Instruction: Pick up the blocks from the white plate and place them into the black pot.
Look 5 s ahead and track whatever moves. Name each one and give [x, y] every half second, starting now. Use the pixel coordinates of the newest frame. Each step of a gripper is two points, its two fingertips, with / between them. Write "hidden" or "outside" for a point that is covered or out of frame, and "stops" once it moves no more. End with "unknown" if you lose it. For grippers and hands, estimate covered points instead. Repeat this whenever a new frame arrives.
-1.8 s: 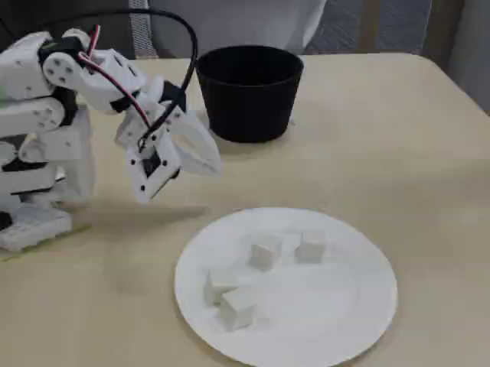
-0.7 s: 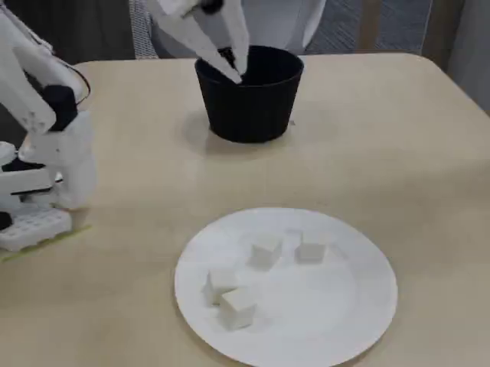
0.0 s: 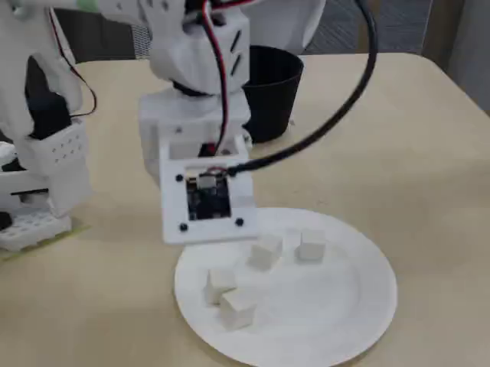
white cube block: [222, 285] hidden hidden hidden hidden [289, 186] hidden hidden hidden hidden hidden
gripper: [196, 227]/[196, 227] [190, 254]/[247, 251] [178, 269]/[248, 272] [182, 274]/[240, 277] [191, 284]/[211, 286] [277, 208]/[298, 204] [276, 17]/[289, 5] [244, 51]/[252, 39] [246, 60]/[265, 32] [269, 54]/[269, 54] [231, 196]/[231, 196]

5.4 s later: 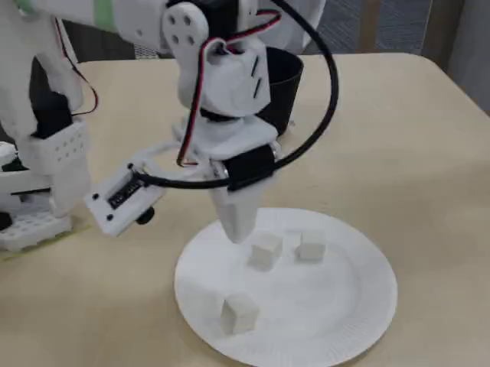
white cube block: [240, 313] [240, 313] [240, 313] [243, 313] [250, 312] [341, 120] [283, 3] hidden hidden hidden hidden
gripper: [233, 239]/[233, 239] [227, 269]/[271, 312] [213, 285]/[256, 326] [212, 299]/[247, 331] [237, 308]/[252, 319] [356, 102]/[373, 92] [261, 20]/[270, 8] [256, 52]/[268, 34] [255, 48]/[256, 46] [263, 134]/[263, 134] [247, 203]/[247, 203]

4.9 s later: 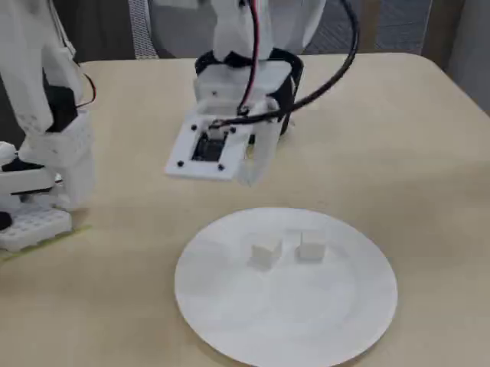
white cube block: [266, 251] [266, 251] [266, 251] [268, 249] [296, 220] hidden hidden hidden hidden hidden hidden
gripper: [250, 184]/[250, 184] [256, 232]/[256, 232] [247, 241]/[284, 250] [258, 254]/[282, 260] [291, 229]/[307, 230] [296, 38]/[308, 25] [252, 27]/[258, 14] [262, 56]/[270, 42] [265, 55]/[266, 54] [270, 153]/[270, 152] [291, 195]/[291, 195]

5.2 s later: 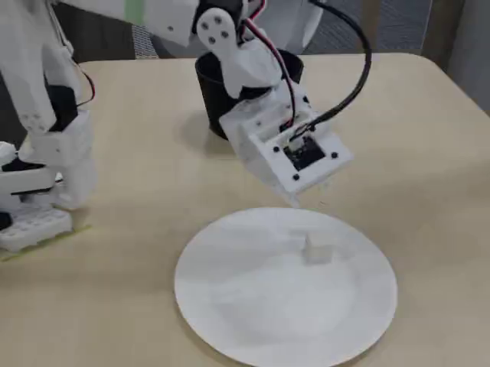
white cube block: [318, 247] hidden hidden [370, 100] hidden hidden [244, 63] hidden hidden hidden hidden
gripper: [300, 206]/[323, 193] [298, 238]/[344, 222] [289, 252]/[326, 242] [326, 224]/[342, 217] outside [251, 39]/[257, 27] [239, 76]/[247, 63] [243, 69]/[247, 62] [295, 47]/[295, 47] [231, 130]/[231, 130] [208, 177]/[208, 177]

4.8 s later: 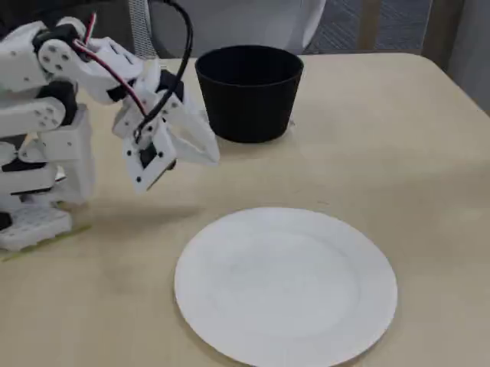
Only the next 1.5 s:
gripper: [215, 164]/[215, 164] [208, 179]/[212, 176] [207, 178]/[207, 178] [207, 179]/[207, 179]

